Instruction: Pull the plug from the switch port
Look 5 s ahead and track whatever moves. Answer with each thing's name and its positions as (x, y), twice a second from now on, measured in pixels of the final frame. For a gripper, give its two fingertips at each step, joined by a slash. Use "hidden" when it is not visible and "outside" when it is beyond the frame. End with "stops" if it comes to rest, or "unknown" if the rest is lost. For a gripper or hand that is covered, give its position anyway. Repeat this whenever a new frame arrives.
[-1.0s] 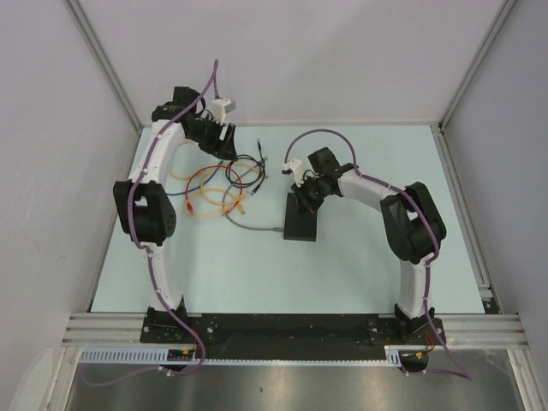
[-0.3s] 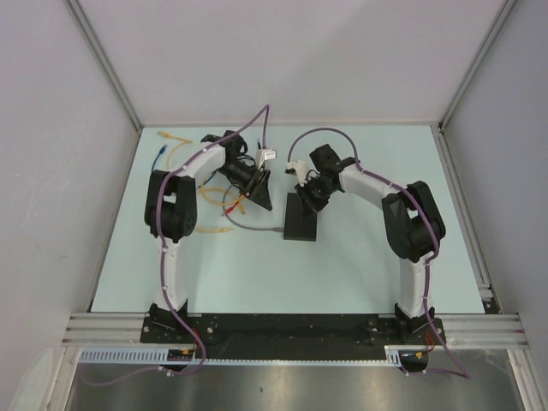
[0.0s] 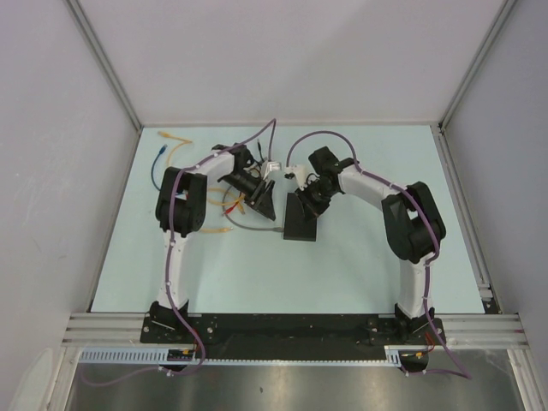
robot's left gripper: (270, 217)/(275, 219) (279, 224)/(281, 224) (282, 228)/(283, 227) (282, 229)/(283, 228) (283, 229)/(283, 229) (283, 230)/(285, 229) (284, 230)/(284, 230) (284, 231)/(284, 231) (283, 231)/(283, 231) (280, 226)/(280, 226) (275, 226)/(275, 226)

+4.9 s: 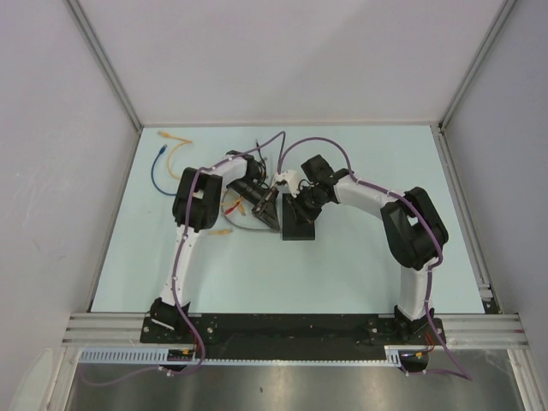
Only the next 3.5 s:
grey ethernet cable: (236, 206) (235, 209) (224, 183) (207, 175) (195, 182) (187, 192) stops
coiled black cable: (247, 169) (247, 169) (246, 167) (234, 164) (225, 165) stops
red ethernet cable: (214, 183) (214, 183) (213, 183) (202, 179) (194, 176) stops
yellow ethernet cable: (218, 197) (218, 197) (216, 195) (211, 193) (205, 193) stops
robot's left gripper: (278, 229)/(278, 229) (273, 236)/(273, 236) (243, 169)/(243, 169) (207, 182)/(207, 182) (191, 186)/(200, 190) (184, 155)/(205, 164) (202, 126)/(226, 132) (216, 135)/(242, 142)
robot's right gripper: (298, 224)/(298, 224) (298, 224)/(298, 224) (297, 224)/(297, 224) (297, 223)/(297, 223) (296, 222)/(296, 222) (290, 217)/(304, 202) (331, 158)/(354, 155) (378, 158)/(407, 159)

